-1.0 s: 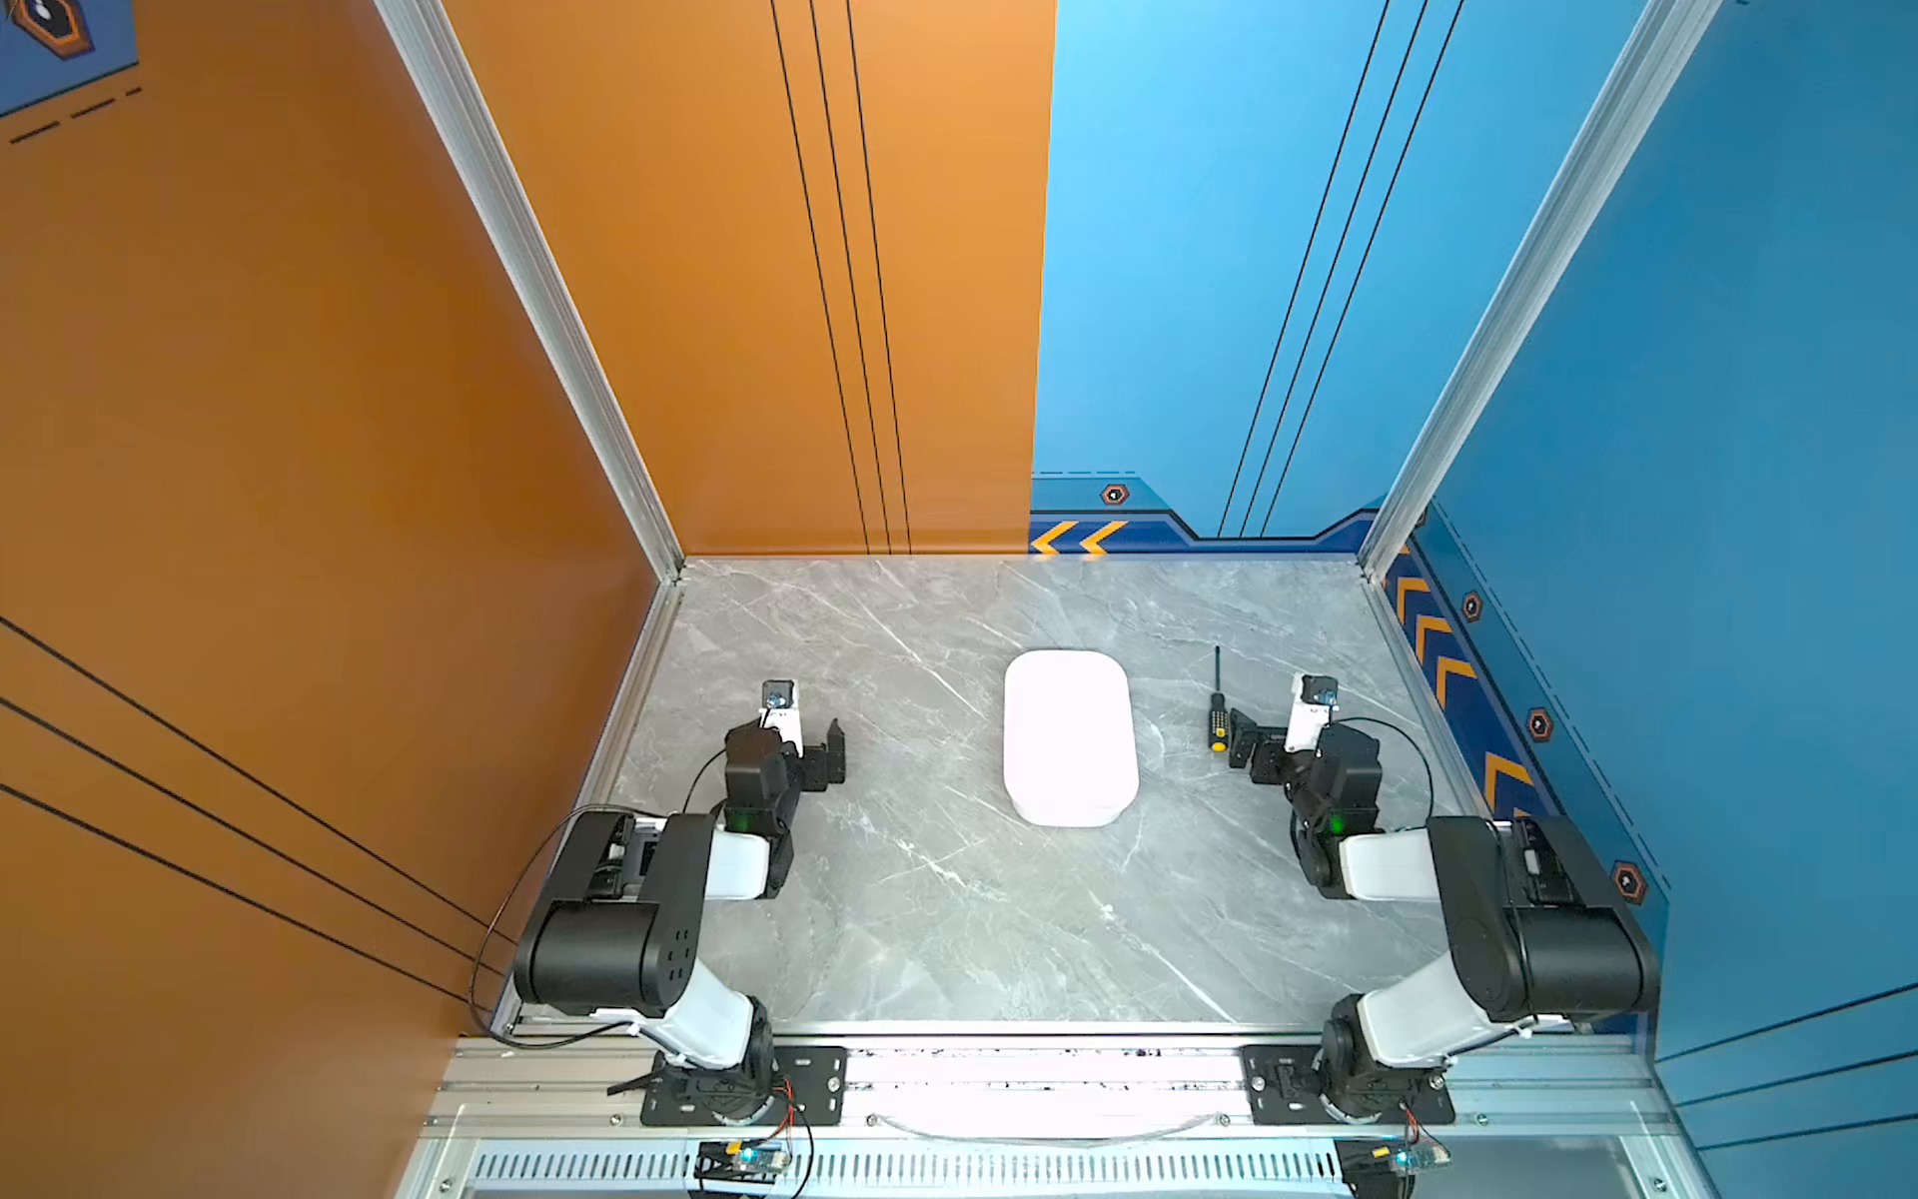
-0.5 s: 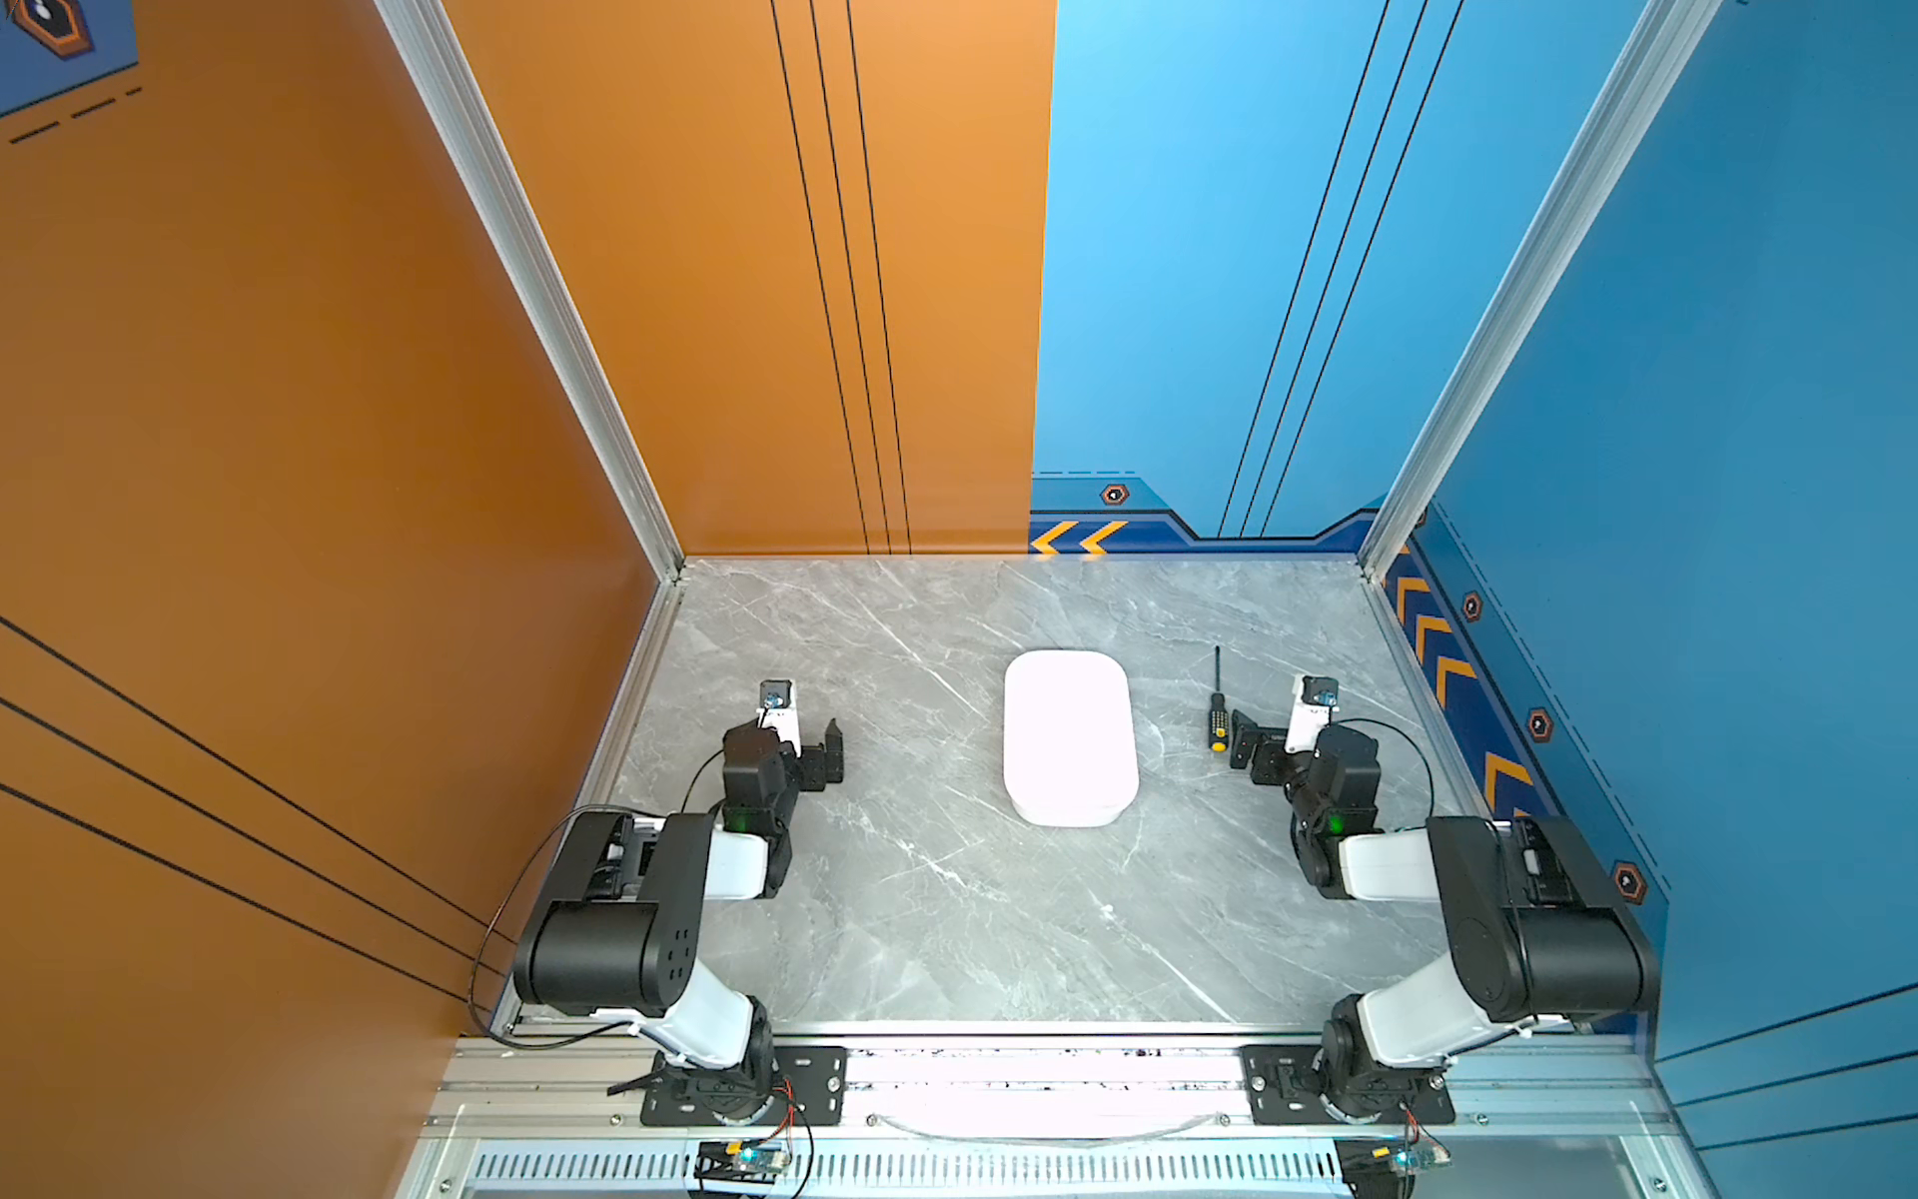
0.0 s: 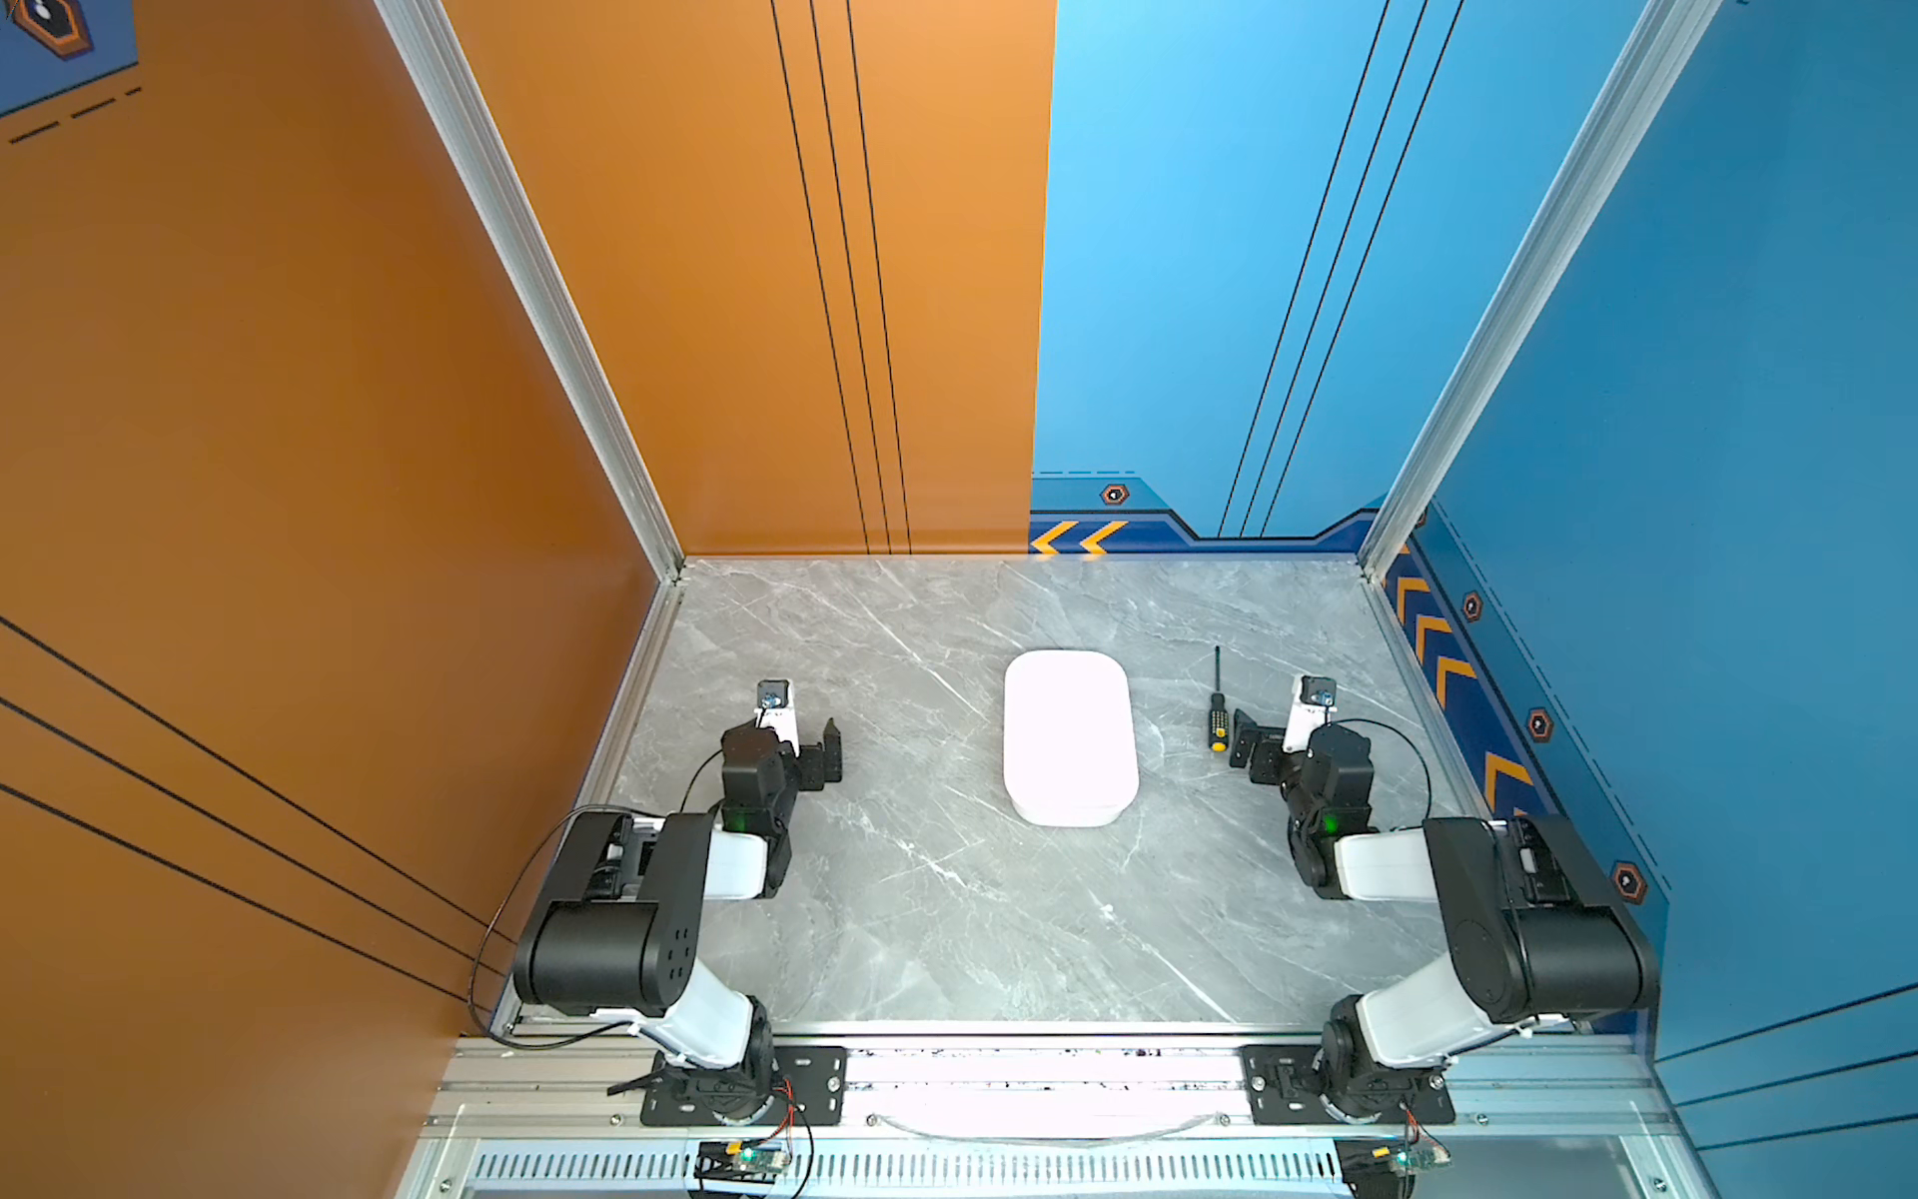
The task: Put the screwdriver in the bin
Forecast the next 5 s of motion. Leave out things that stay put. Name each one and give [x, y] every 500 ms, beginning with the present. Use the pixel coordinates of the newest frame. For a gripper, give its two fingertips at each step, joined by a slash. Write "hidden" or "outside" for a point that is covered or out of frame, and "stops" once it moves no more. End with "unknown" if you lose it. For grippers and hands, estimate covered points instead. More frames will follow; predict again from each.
black and yellow screwdriver: [1217, 704] [1217, 704] [1217, 704] [1217, 704] [1217, 704] [1217, 704] [1217, 704] [1219, 704] [1212, 696] [1172, 656] [1103, 698]
left gripper: [830, 716]/[836, 737] [845, 704]/[851, 725] [920, 641]/[914, 659] [956, 677]/[953, 686] [983, 677]/[980, 686] [983, 689]/[980, 698] [983, 695]/[980, 704] [980, 703]/[978, 712] [979, 704]/[977, 713] [977, 704]/[974, 713] [977, 722]/[974, 731]
right gripper: [1232, 731]/[1238, 710] [1238, 662]/[1244, 638] [1205, 662]/[1226, 647] [1196, 704]/[1256, 704] [1181, 725]/[1247, 728] [1190, 728]/[1238, 728] [1196, 731]/[1232, 728] [1208, 731]/[1232, 728] [1204, 725]/[1225, 722] [1169, 695]/[1190, 692] [1097, 740]/[1121, 737]

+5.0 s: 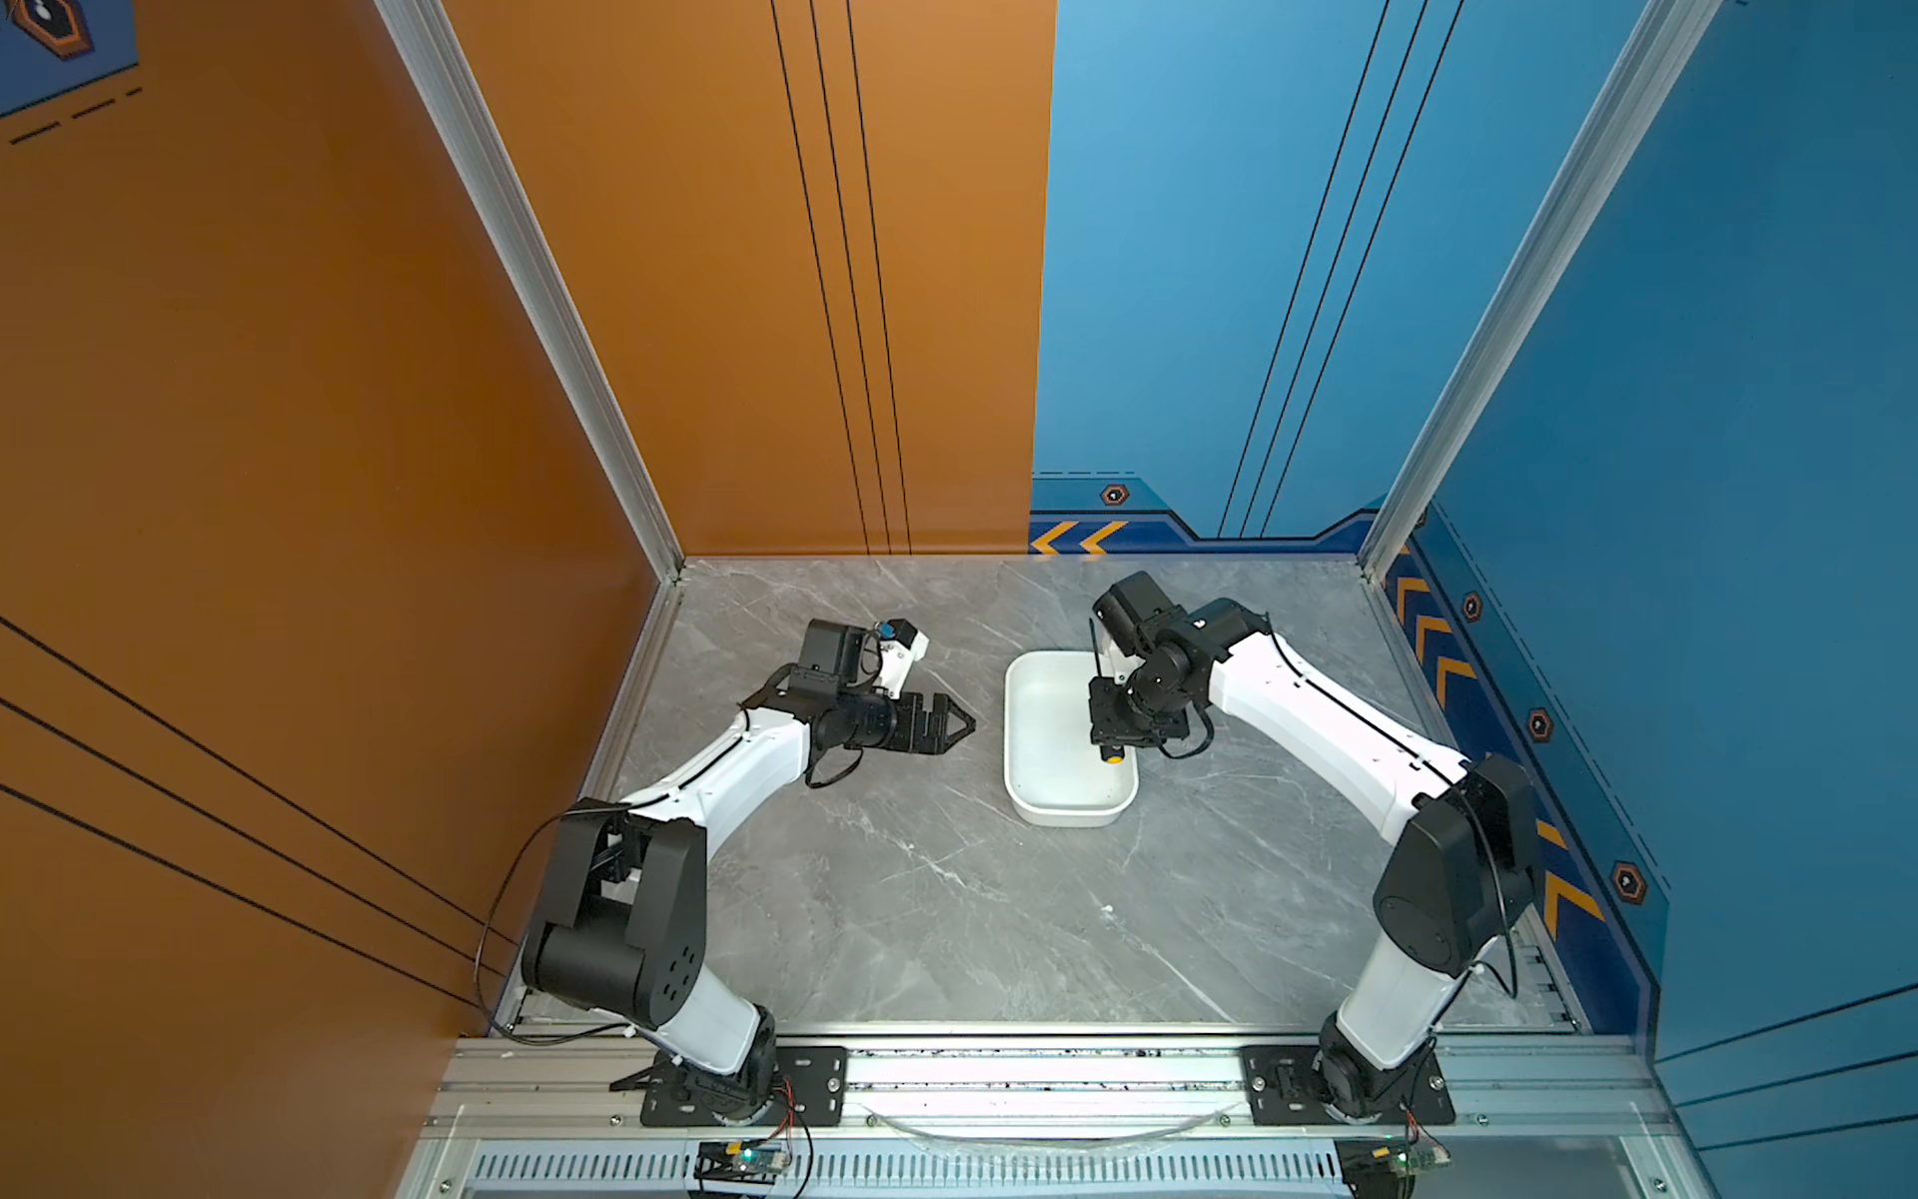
black and yellow screwdriver: [1103, 698] [1091, 731] [1079, 743] stops
left gripper: [977, 722]/[974, 731] [977, 722]/[974, 731] [977, 722]/[974, 731] [977, 722]/[974, 731] [977, 722]/[974, 731] [974, 722]/[971, 731] [959, 701]/[953, 710] [872, 692]/[869, 710] [846, 707]/[847, 727] stops
right gripper: [1097, 740]/[1121, 737] [1082, 770]/[1106, 767] [1070, 779]/[1094, 776] [1064, 782]/[1088, 779] [1064, 785]/[1085, 785] [1055, 785]/[1097, 785] [1040, 725]/[1100, 725] [1169, 689]/[1169, 656] [1216, 710]/[1218, 683] [1241, 740]/[1244, 719] [1233, 736]/[1239, 714]

